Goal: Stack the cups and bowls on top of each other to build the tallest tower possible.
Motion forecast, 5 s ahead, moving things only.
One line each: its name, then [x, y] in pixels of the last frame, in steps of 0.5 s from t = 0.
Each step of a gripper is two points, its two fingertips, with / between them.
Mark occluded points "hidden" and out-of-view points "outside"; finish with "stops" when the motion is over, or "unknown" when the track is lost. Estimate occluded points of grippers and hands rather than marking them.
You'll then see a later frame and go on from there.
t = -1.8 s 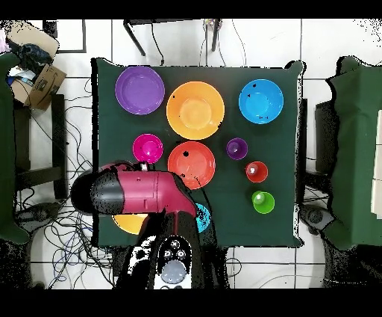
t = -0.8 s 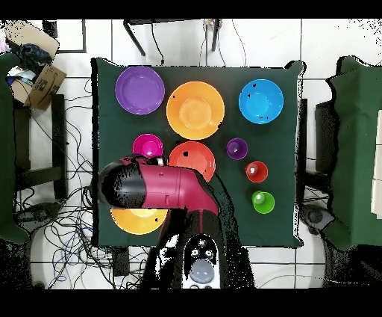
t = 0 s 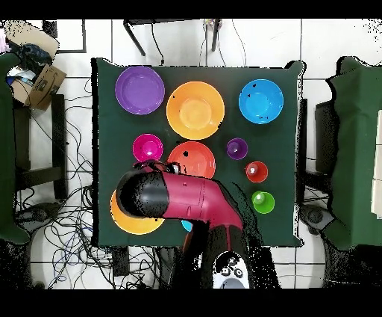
gripper: [156, 163]/[170, 164] [156, 170]/[170, 170] [160, 172]/[174, 172] [164, 173]/[177, 172] [167, 173]/[180, 172] [178, 175]/[190, 174] [183, 176]/[195, 175] [181, 179]/[193, 178] [185, 180]/[197, 178] [190, 181]/[202, 180] [187, 186]/[198, 185]

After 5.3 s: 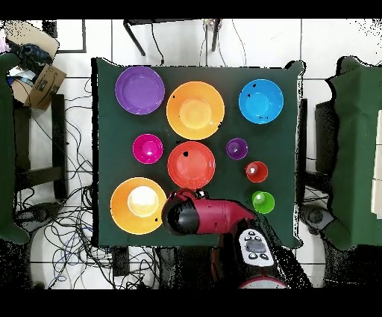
gripper: [185, 192]/[196, 191] [179, 199]/[191, 197] [171, 205]/[183, 203] [172, 208]/[183, 207] [175, 211]/[186, 210] [177, 211]/[187, 210] [180, 211]/[190, 210] [180, 213]/[190, 213] [179, 216]/[189, 215] [179, 218]/[189, 218] [184, 217]/[184, 217]

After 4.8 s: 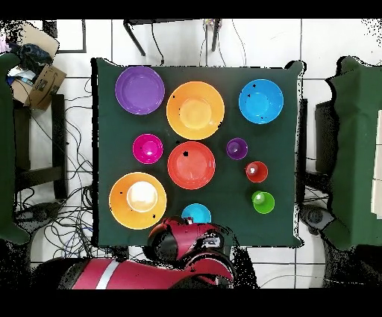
light blue cup: [196, 218] [198, 217] [196, 212] [192, 202] [190, 196] [193, 186] [193, 168] [191, 147] [197, 130] hidden hidden
gripper: [179, 218]/[189, 218] [184, 217]/[184, 217] [183, 216]/[183, 216] [178, 206]/[178, 206] [173, 195]/[173, 195] [175, 188]/[175, 188] [175, 169]/[175, 169] [172, 146]/[172, 146] [175, 125]/[175, 125] [188, 118]/[188, 118] [216, 122]/[216, 122]

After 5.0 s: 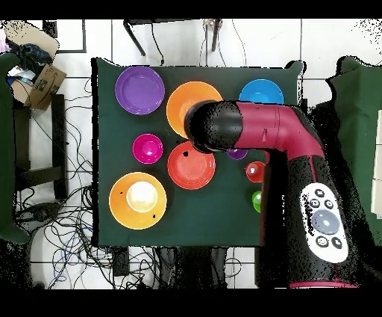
light blue cup: hidden hidden hidden hidden hidden hidden hidden [243, 132] [239, 142] [240, 152] hidden
gripper: [218, 122]/[218, 122] [222, 123]/[222, 123] [216, 124]/[216, 124] [222, 124]/[222, 124] [230, 117]/[230, 117] [230, 119]/[230, 119] [230, 124]/[230, 124] [227, 130]/[227, 130] [222, 141]/[222, 141] [222, 154]/[222, 154] [225, 156]/[225, 156]

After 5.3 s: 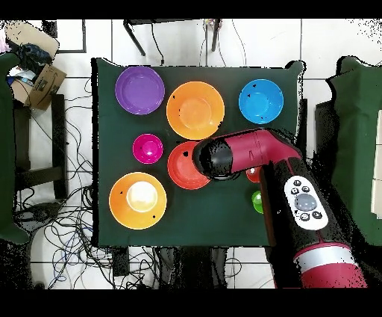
gripper: [224, 156]/[224, 156] [223, 155]/[223, 155] [222, 155]/[222, 155] [222, 154]/[222, 154] [221, 152]/[221, 152] [221, 152]/[221, 152] [223, 151]/[223, 151] [224, 150]/[224, 150] [226, 145]/[226, 145] [222, 143]/[233, 141] [222, 143]/[234, 141]

